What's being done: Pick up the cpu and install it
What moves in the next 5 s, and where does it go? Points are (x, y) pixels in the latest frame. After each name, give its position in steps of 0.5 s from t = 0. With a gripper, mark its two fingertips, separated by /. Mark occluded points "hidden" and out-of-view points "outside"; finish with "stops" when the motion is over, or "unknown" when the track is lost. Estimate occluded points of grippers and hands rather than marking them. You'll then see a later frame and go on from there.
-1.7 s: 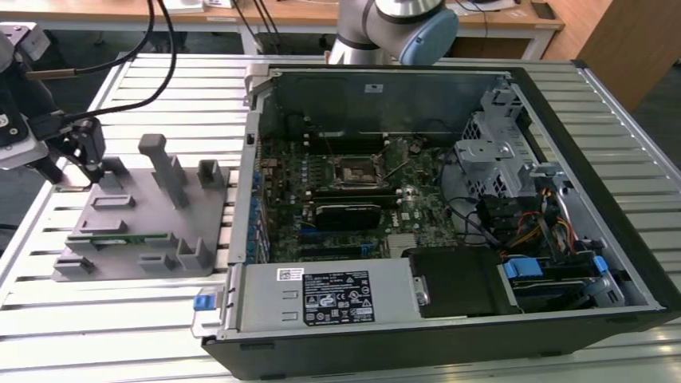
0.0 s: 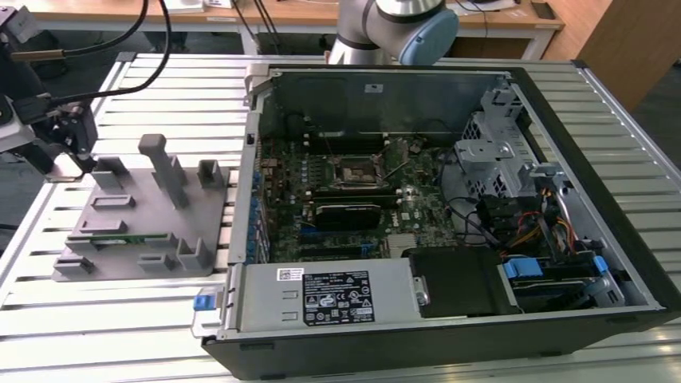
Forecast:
silver CPU chip: (67, 167) (62, 161) (56, 155) (51, 149) (46, 143) (40, 137) (34, 129) (26, 120) (20, 111) (14, 102) (7, 93)
gripper: (90, 172)/(55, 173) (87, 168)/(51, 169) (83, 162)/(46, 163) (78, 156)/(40, 156) (73, 149)/(34, 150) (68, 143)/(29, 143) (63, 136)/(23, 137) (57, 128)/(16, 128) (50, 119)/(8, 119) (44, 110)/(0, 110) (37, 101)/outside

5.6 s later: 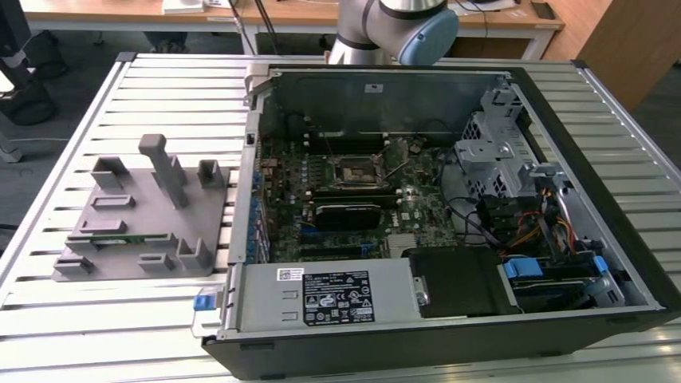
silver CPU chip: (0, 83) (1, 82) (3, 81) (14, 81) (28, 81) (43, 81) (58, 81) (73, 81) (90, 81) (106, 81) (124, 81)
gripper: (29, 90)/outside (29, 89)/outside (36, 89)/outside (50, 89)/(5, 89) (64, 89)/(19, 89) (78, 89)/(34, 89) (93, 89)/(48, 89) (109, 89)/(65, 89) (124, 89)/(80, 89) (139, 89)/(96, 89) (154, 89)/(111, 89)

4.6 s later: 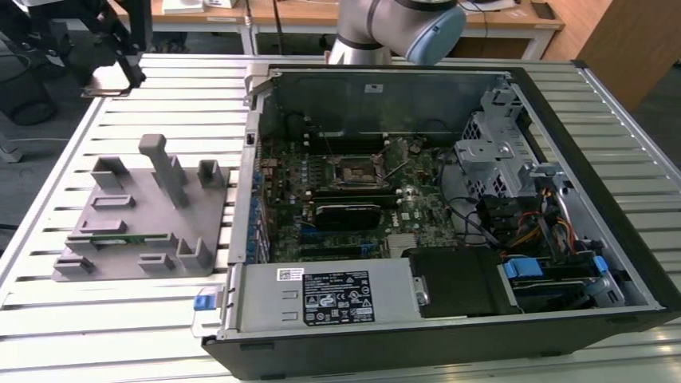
silver CPU chip: (110, 81) (127, 81) (144, 81) (160, 81) (176, 81) (192, 81) (208, 81) (225, 81) (241, 81) (257, 81) (276, 81)
gripper: (142, 89)/(99, 89) (157, 89)/(114, 89) (172, 89)/(129, 89) (188, 89)/(145, 89) (203, 89)/(161, 89) (219, 89)/(177, 89) (234, 89)/(192, 89) (250, 89)/(208, 89) (265, 89)/(224, 89) (281, 89)/(240, 89) (298, 89)/(258, 89)

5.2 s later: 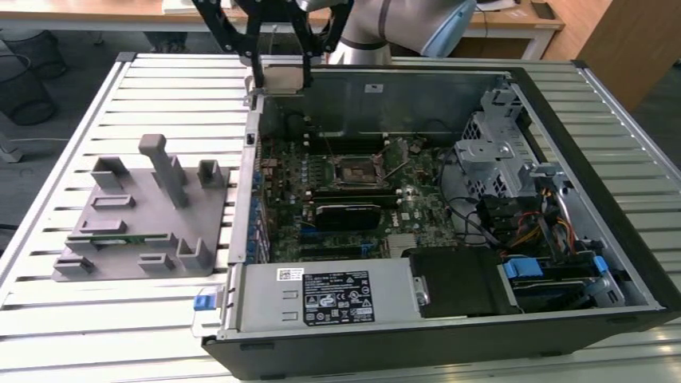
silver CPU chip: (283, 81) (302, 81) (318, 80) (328, 78) (339, 76) (347, 74) (348, 69) (352, 65) (358, 64) (367, 64) (372, 64)
gripper: (306, 89)/(266, 89) (324, 88)/(284, 89) (341, 88)/(302, 88) (361, 87)/(322, 87) (365, 85)/(327, 85) (365, 81)/(328, 81) (365, 76)/(328, 76) (369, 73)/(333, 73) (375, 72)/(339, 72) (384, 73)/(348, 72) (389, 73)/(354, 72)

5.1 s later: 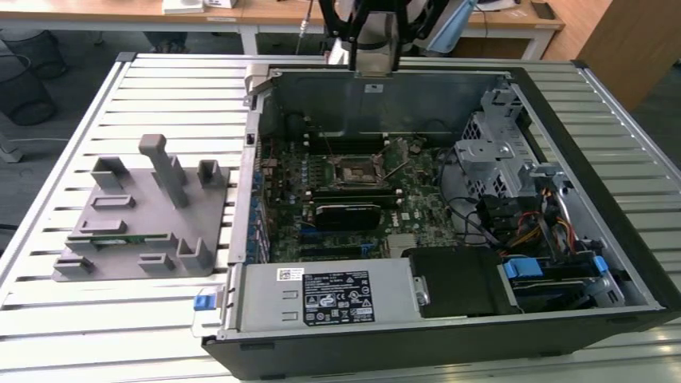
gripper: (390, 73)/(355, 72) (392, 73)/(356, 73) (392, 74)/(357, 73) (393, 75)/(357, 72) (393, 77)/(358, 72) (393, 79)/(358, 73) (393, 80)/(359, 73) (393, 82)/(359, 73) (393, 84)/(360, 74) stops

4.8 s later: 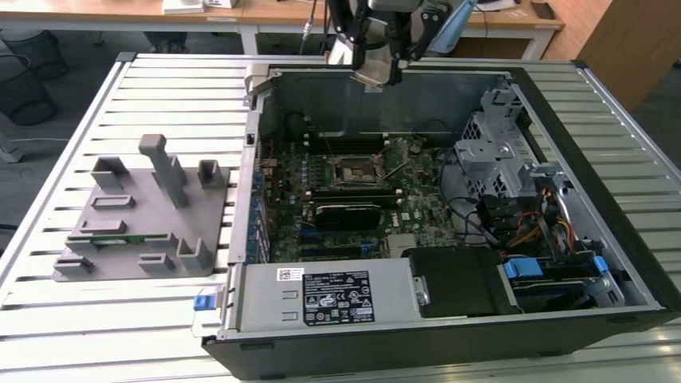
gripper: (392, 87)/(361, 74) (391, 89)/(362, 75) (391, 90)/(363, 76) (390, 92)/(364, 76) (389, 93)/(364, 77) (388, 94)/(365, 77) (387, 95)/(366, 78) (386, 96)/(367, 78) stops

